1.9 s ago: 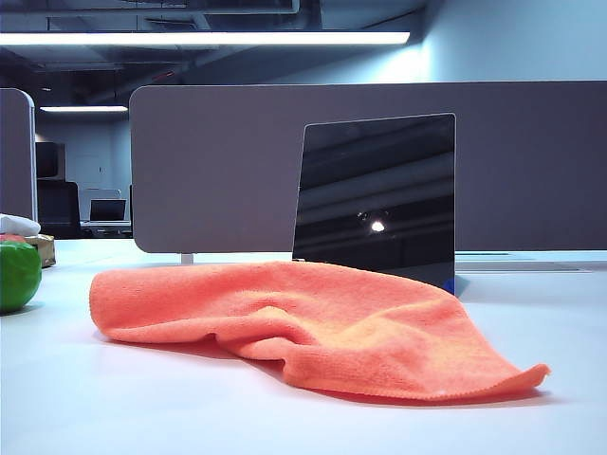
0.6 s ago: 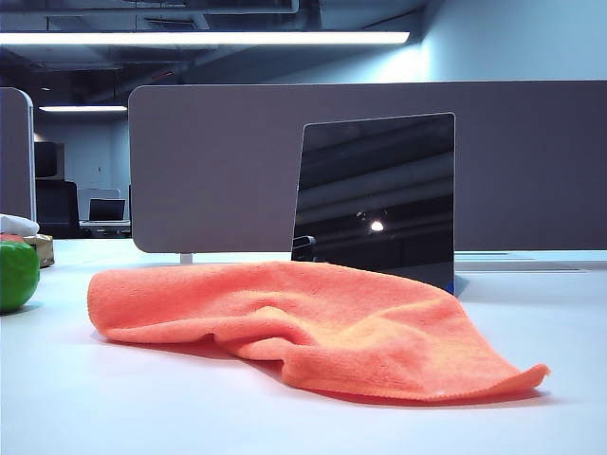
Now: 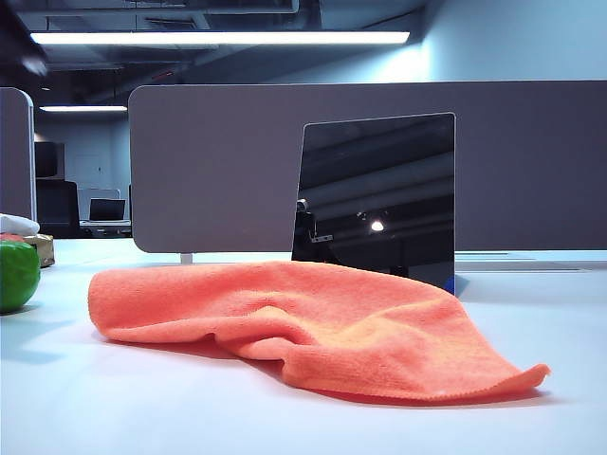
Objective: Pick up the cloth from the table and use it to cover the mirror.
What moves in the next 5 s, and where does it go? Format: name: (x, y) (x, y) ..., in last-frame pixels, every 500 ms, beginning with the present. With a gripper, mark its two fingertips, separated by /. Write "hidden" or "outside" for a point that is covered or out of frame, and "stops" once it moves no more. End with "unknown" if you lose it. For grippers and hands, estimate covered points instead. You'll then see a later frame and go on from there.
orange cloth: (321, 328) (321, 328) (321, 328) (321, 328) (321, 328) (325, 329) (328, 330) (324, 328) (313, 310) (282, 278) (251, 242)
left gripper: (42, 72)/(46, 64) (89, 165)/(104, 152) (103, 233)/(129, 216) (88, 267)/(123, 250) (89, 280)/(125, 264) (118, 278)/(154, 262) (136, 280)/(171, 268) (160, 271)/(187, 259) (211, 191)/(220, 186) (216, 82)/(223, 79) (212, 4)/(220, 1)
right gripper: outside (478, 107)/(486, 114) (475, 114)/(483, 122) (473, 125)/(481, 132) (478, 133)/(486, 140) (487, 145)/(495, 154) (492, 152)/(500, 161) (494, 156)/(504, 166) (488, 147)/(497, 155) (475, 128)/(487, 147) (461, 108)/(477, 140)

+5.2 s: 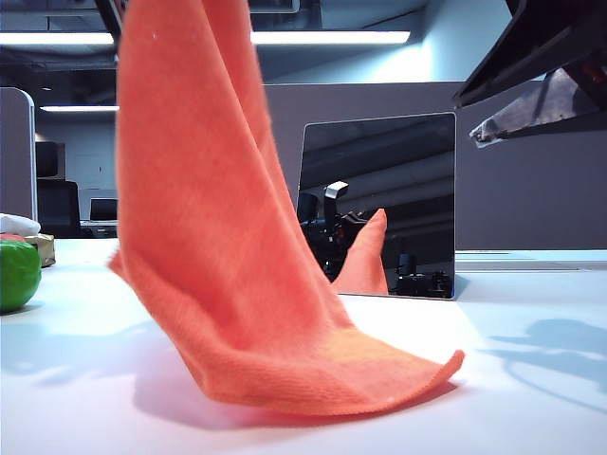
orange cloth: (242, 226) (139, 220) (147, 209) (133, 204) (132, 193) (126, 176) (117, 149) (111, 128) (115, 128) (119, 129) (125, 148)
right gripper: (455, 101)/(473, 138) (379, 144)/(401, 182) (293, 129)/(330, 176) (217, 105)/(250, 157) (204, 212)/(253, 252) (192, 250)/(238, 292) (184, 268)/(229, 317) (174, 266)/(223, 322) (156, 231)/(208, 302) (137, 195)/(194, 282) (120, 137)/(194, 244)

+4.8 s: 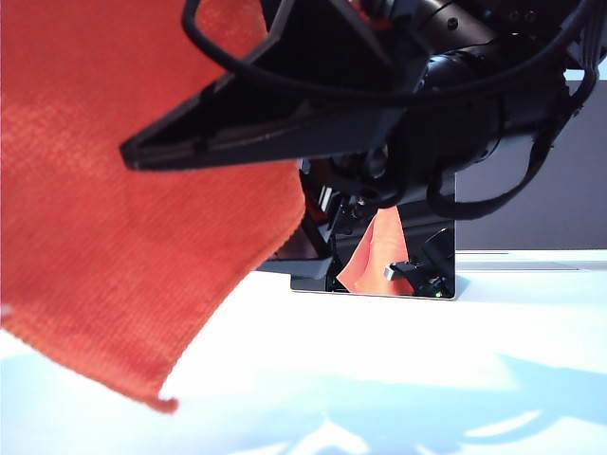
orange cloth: (123, 137) (130, 173) (136, 217) (123, 232) (129, 243) (140, 262) (154, 275) (202, 171) (262, 122) (357, 79) (394, 112)
left gripper: outside outside outside outside outside (92, 36)/(100, 31) (102, 4)/(111, 1) outside outside outside (280, 60)/(285, 55)
right gripper: (124, 155)/(194, 256) (114, 95)/(196, 210) (112, 18)/(202, 144) (124, 0)/(198, 95) (147, 0)/(218, 45) (143, 0)/(217, 74) (129, 169)/(210, 218) (257, 100)/(293, 119) (351, 57)/(358, 58) (454, 19)/(461, 19) (490, 55)/(496, 53)

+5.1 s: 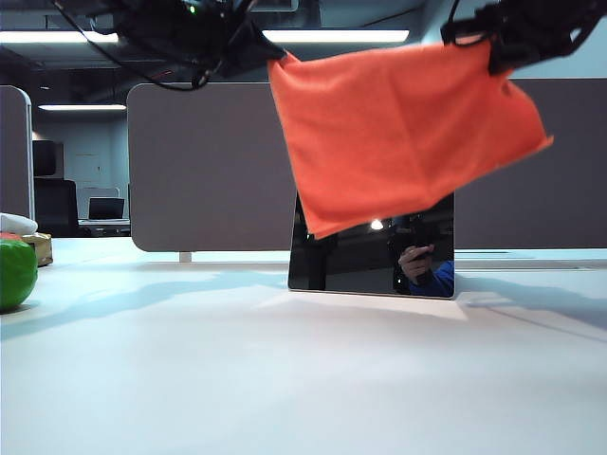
orange cloth: (396, 130) (394, 142) (386, 113) (378, 75) (386, 191) (381, 197) (384, 197) (370, 191) (380, 187) (365, 204) (361, 205)
left gripper: (280, 60)/(285, 55) (279, 70)/(284, 65) (270, 50)/(275, 46) (257, 14)/(263, 10) (262, 139)/(268, 134) (263, 135)/(269, 130) (264, 125)/(270, 121) (262, 128)/(267, 124) stops
right gripper: (490, 72)/(496, 69) (489, 88)/(495, 85) (480, 52)/(486, 51) (472, 10)/(478, 9) (482, 145)/(488, 142) (476, 166)/(482, 162) (479, 176)/(486, 172) (456, 142)/(486, 141) (481, 129)/(520, 127) (518, 143)/(557, 139) (476, 103)/(515, 105)

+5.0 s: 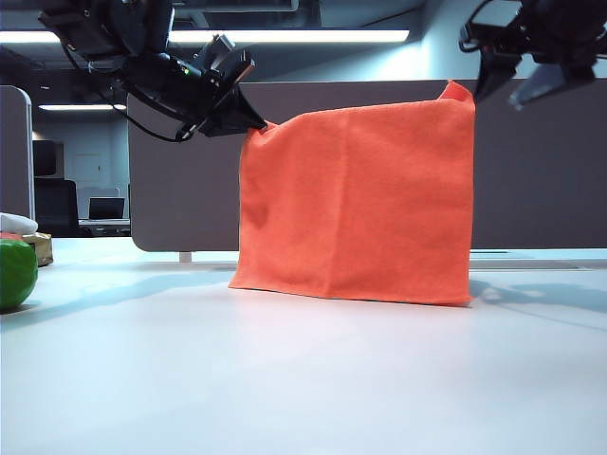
orange cloth: (360, 205) (360, 205) (361, 205) (363, 206) (361, 207) (363, 207) (365, 207) (365, 208) (383, 200) (381, 208) (381, 208)
left gripper: (262, 130)/(267, 125) (262, 130)/(267, 125) (262, 130)/(268, 125) (262, 131)/(268, 127) (258, 138)/(266, 132) (244, 144)/(274, 121) (238, 126)/(267, 96) (235, 129)/(265, 97) (235, 131)/(265, 100) (236, 135)/(264, 106) (234, 115)/(239, 111)
right gripper: (474, 101)/(513, 103) (435, 83)/(468, 91) (439, 101)/(469, 107) (451, 109)/(468, 111) (472, 123)/(476, 128) (474, 125)/(478, 131) (476, 126)/(480, 132) (467, 117)/(480, 124) (481, 85)/(495, 88) (454, 90)/(473, 98) (475, 24)/(481, 28)

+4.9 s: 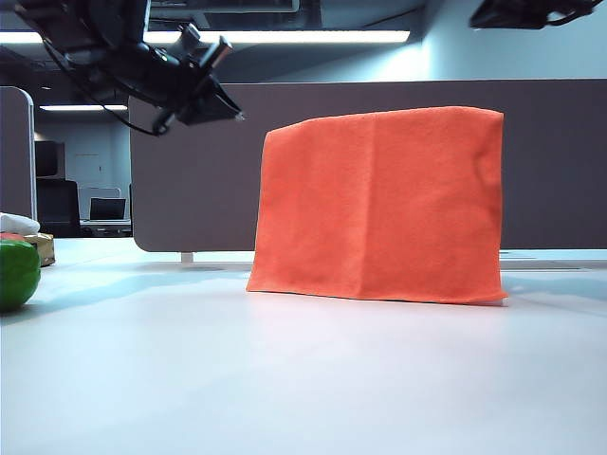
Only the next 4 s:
left gripper: (238, 118)/(243, 115) (212, 90)/(217, 86) (150, 50)/(156, 46) (57, 30)/(64, 27) outside outside outside outside outside
right gripper: (469, 24)/(475, 27) (511, 26)/(517, 29) outside outside outside outside outside outside outside

